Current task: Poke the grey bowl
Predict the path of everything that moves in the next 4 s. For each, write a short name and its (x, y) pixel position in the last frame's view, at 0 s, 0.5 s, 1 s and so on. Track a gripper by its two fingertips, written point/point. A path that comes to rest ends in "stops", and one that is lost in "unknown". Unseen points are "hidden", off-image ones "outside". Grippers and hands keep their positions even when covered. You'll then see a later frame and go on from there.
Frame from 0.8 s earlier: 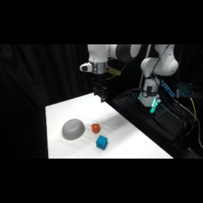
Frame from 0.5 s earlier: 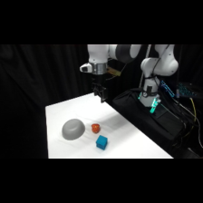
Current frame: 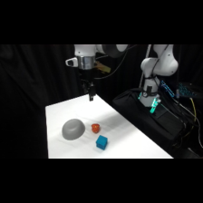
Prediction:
black two-finger gripper: (85, 94)/(91, 100) (76, 97)/(82, 103) (68, 100)/(72, 105) (62, 105)/(65, 109) (67, 118)/(68, 119) (70, 121)/(71, 122) (71, 120)/(72, 122) (66, 107)/(70, 111) (63, 91)/(68, 98)

